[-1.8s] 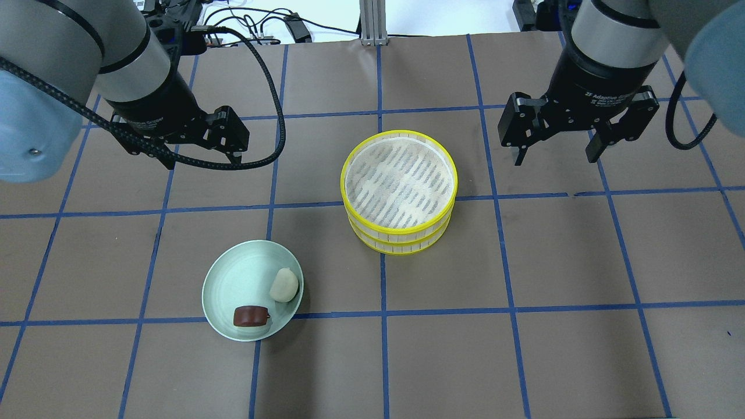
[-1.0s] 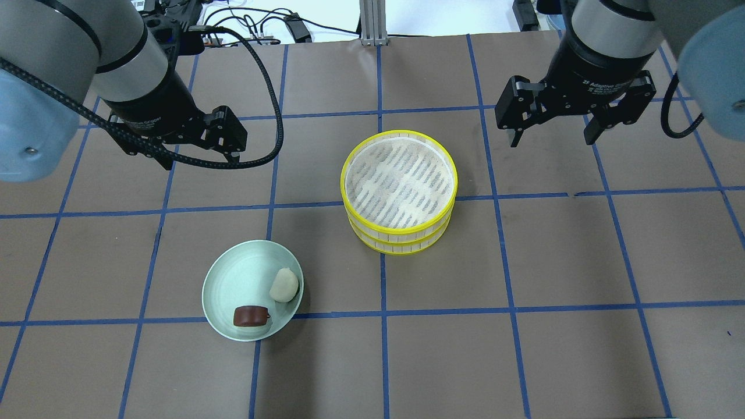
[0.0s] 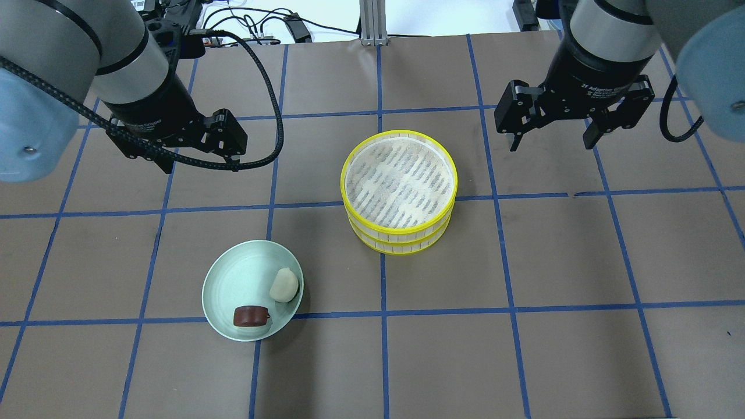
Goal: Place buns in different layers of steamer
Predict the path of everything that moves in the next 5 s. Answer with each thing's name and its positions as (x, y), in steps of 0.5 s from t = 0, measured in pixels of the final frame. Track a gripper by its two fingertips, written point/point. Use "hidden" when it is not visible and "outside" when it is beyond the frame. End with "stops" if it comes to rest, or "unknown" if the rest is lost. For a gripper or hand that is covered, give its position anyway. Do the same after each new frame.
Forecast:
yellow-rimmed steamer tray: (399, 186) (399, 186) (399, 186) (399, 186) (400, 186) (412, 184) (424, 182) (529, 163) (538, 167) stops
white bun: (284, 285) (284, 285) (284, 285) (284, 285) (284, 285) (284, 285) (284, 285) (280, 284) (277, 255) (284, 223) (320, 188)
robot's left gripper: (176, 174)/(235, 171) (187, 211)/(243, 212) (217, 240)/(266, 242) (236, 265)/(281, 266) (248, 272)/(289, 272) (255, 280)/(292, 281) (259, 281)/(295, 281) (272, 277)/(286, 277) (276, 256)/(278, 256) (277, 216)/(279, 216) (315, 182)/(317, 181)
robot's right gripper: (513, 145)/(582, 144) (511, 143)/(579, 141) (464, 139)/(514, 136) (445, 171)/(486, 168) (445, 181)/(473, 179) (464, 183)/(468, 183) (515, 173)/(520, 173) (605, 157)/(611, 157) (616, 163)/(622, 163) stops

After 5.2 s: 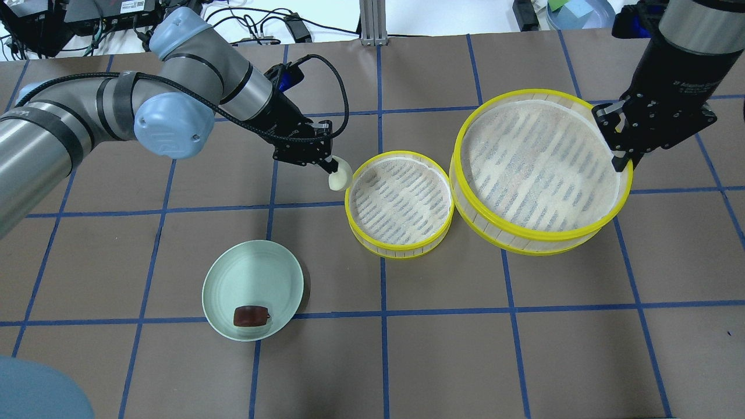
yellow-rimmed steamer tray: (541, 172) (541, 172) (541, 172) (540, 172) (529, 169) (460, 167) (402, 175) (396, 187) stops
white bun: (339, 173) (358, 167) (376, 174) (371, 178) (367, 186) hidden hidden hidden hidden hidden hidden
robot's left gripper: (333, 169)/(335, 169) (355, 162)/(357, 161) (371, 168)/(372, 167) (369, 173)/(386, 163) (325, 174)/(362, 158) (258, 179)/(299, 169) (228, 211)/(272, 205) (229, 259)/(272, 257) (229, 282)/(272, 280) (232, 291)/(274, 288) (233, 299)/(275, 297)
robot's right gripper: (618, 167)/(624, 167) (618, 167)/(624, 167) (618, 167)/(624, 167) (618, 167)/(624, 167) (606, 164)/(612, 164) (530, 152)/(534, 152) (458, 169)/(462, 168) (454, 177)/(458, 176) stops

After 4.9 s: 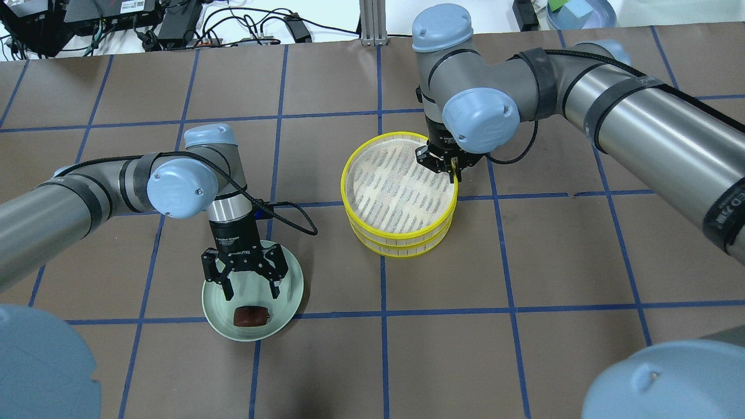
brown bun: (250, 315) (250, 315) (250, 315) (252, 302) (254, 288) (266, 242) (283, 188) (337, 154) (379, 156) (427, 158) (416, 163)
robot's left gripper: (233, 298)/(275, 296) (231, 306)/(274, 304) (233, 309)/(273, 308) (248, 312)/(261, 311) (253, 281)/(257, 281) (250, 236)/(253, 236) (278, 183)/(281, 183) (335, 142)/(338, 140) (376, 153)/(379, 151) (363, 155)/(390, 143) (289, 144)/(335, 132)
robot's right gripper: (455, 178)/(459, 177) (451, 179)/(464, 176) (441, 156)/(490, 149) (482, 131)/(546, 128) (509, 129)/(577, 126) (508, 105)/(578, 103) (507, 95)/(576, 93) (506, 96)/(575, 94) (531, 88)/(601, 88) (550, 87)/(620, 88) (556, 95)/(625, 89)

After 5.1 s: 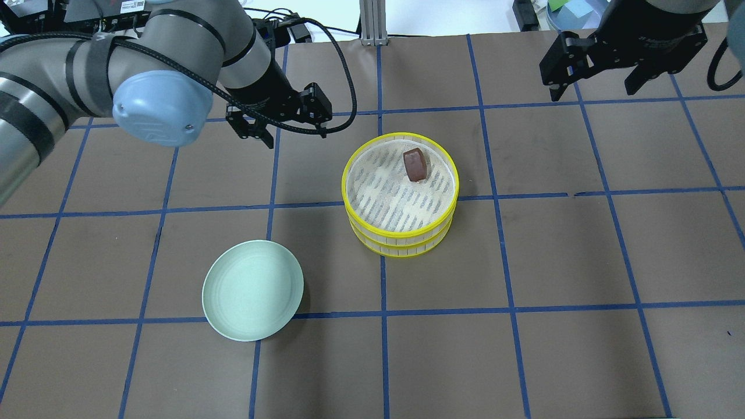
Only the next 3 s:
robot's left gripper: (276, 144)/(324, 133) (191, 156)/(247, 150) (163, 155)/(225, 149) (177, 159)/(241, 154) stops
robot's right gripper: (555, 94)/(625, 89) (547, 87)/(616, 83) (544, 63)/(612, 59) (544, 61)/(611, 58) (544, 62)/(612, 58) (545, 68)/(613, 64) (545, 69)/(612, 65)

